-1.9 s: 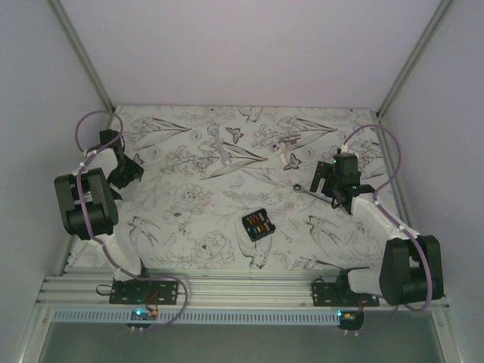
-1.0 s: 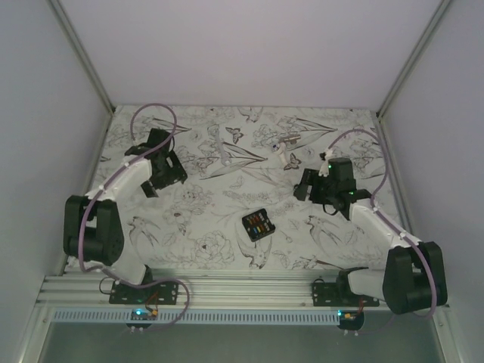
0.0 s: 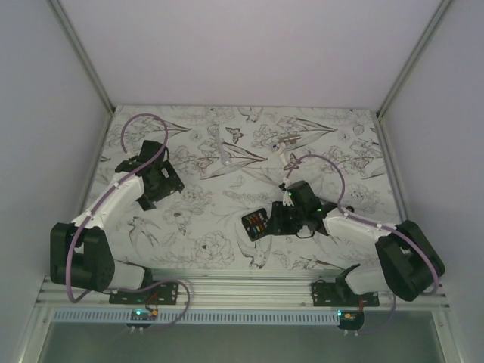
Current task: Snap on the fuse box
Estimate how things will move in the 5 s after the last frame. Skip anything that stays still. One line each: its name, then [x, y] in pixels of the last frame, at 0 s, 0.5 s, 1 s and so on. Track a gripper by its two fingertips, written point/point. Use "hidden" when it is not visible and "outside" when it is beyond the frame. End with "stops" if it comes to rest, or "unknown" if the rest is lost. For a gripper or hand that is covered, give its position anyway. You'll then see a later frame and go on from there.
black fuse box with coloured fuses: [258, 225] [252, 213] stops
clear plastic fuse box cover: [154, 199] [154, 199] [154, 199] [155, 198] [161, 198] [162, 199] [161, 199] [162, 199] [162, 199] [163, 198] [171, 193]
robot's left gripper: [155, 206]/[179, 192] [152, 205]/[176, 191] [134, 196]/[158, 184] [144, 198]/[167, 187] [153, 202]/[178, 197] [149, 200]/[175, 198] [150, 202]/[175, 197] [150, 198]/[176, 192] [151, 200]/[176, 195] [153, 203]/[178, 199] [159, 198]/[182, 196]
robot's right gripper: [265, 232]/[274, 233] [260, 207]/[268, 207] [265, 199]/[281, 195] [267, 202]/[285, 198] stops

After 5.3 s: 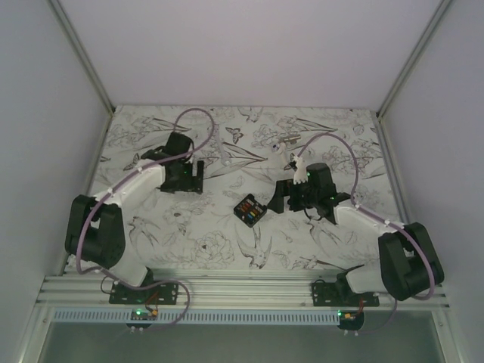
clear plastic fuse box cover: [184, 185] [242, 191] [254, 202] [254, 205] [253, 206] [252, 208] [251, 209] [251, 210] stops
robot's left gripper: [177, 192]/[201, 193] [229, 191]/[250, 204] [240, 200]/[259, 215] [242, 200]/[261, 215] [242, 201]/[261, 216] [241, 202]/[260, 216] [240, 203]/[259, 217] [240, 204]/[259, 218] [241, 205]/[260, 219] stops
robot's right gripper: [268, 206]/[287, 201] [286, 200]/[307, 201] [292, 198]/[313, 201] [292, 198]/[313, 201] [292, 198]/[313, 201] [291, 198]/[313, 201] [291, 198]/[312, 201] [290, 199]/[311, 201] [289, 199]/[310, 202] [289, 199]/[310, 202] [284, 200]/[304, 201]

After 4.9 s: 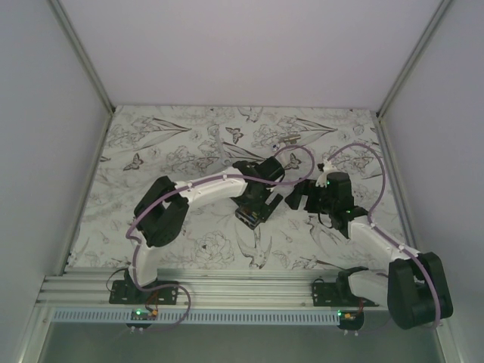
robot's left gripper: [242, 206]/[262, 221] [241, 205]/[263, 220] [236, 203]/[254, 210] [236, 206]/[249, 208] [237, 209]/[248, 210] [237, 220]/[250, 220] [236, 223]/[254, 223] [241, 232]/[247, 233] [236, 228]/[242, 229] [233, 223]/[240, 224] [231, 222]/[239, 222]
robot's right gripper: [286, 199]/[306, 201] [279, 202]/[297, 204] [269, 211]/[281, 213] [260, 218]/[266, 219] [257, 219]/[262, 219] [259, 215]/[268, 216] [266, 216]/[278, 218] [267, 216]/[281, 218] [267, 215]/[282, 218] [267, 216]/[281, 218] [255, 190]/[270, 187]

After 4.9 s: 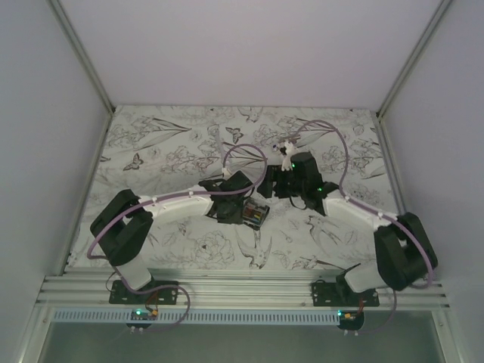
black fuse box with coloured fuses: [254, 214] [254, 215] [254, 215] [254, 216] [254, 216] [254, 216] [254, 216] [257, 224] [258, 225] [257, 225] [253, 223]
clear plastic fuse box cover: [254, 213] [254, 213] [254, 215] [254, 215] [254, 215] [254, 215] [254, 215] [257, 223] [258, 225] [257, 225] [253, 222]
robot's left gripper: [231, 222]/[239, 223] [232, 222]/[239, 222] [231, 221]/[240, 221] [230, 220]/[240, 220] [229, 218]/[241, 217] [235, 222]/[246, 221] [235, 223]/[245, 221] [235, 221]/[245, 219] [230, 217]/[246, 215] [241, 222]/[253, 221] [235, 220]/[249, 218]
robot's right gripper: [258, 190]/[273, 188] [253, 200]/[262, 198] [255, 203]/[262, 201] [259, 206]/[266, 204] [261, 203]/[269, 201] [262, 212]/[270, 210] [262, 213]/[268, 211] [264, 232]/[271, 230] [267, 222]/[279, 221] [263, 219]/[272, 219] [261, 214]/[270, 214]

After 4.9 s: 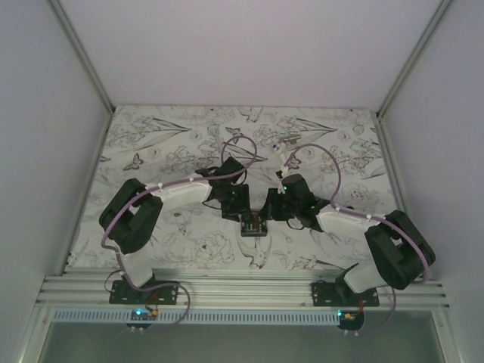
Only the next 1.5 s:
robot's left gripper: [239, 221]/[251, 219] [185, 197]/[211, 192] [123, 208]/[149, 196] [131, 202]/[157, 194]
robot's right gripper: [260, 214]/[267, 214] [304, 177]/[328, 182] [329, 184]/[354, 190] [325, 179]/[349, 182]

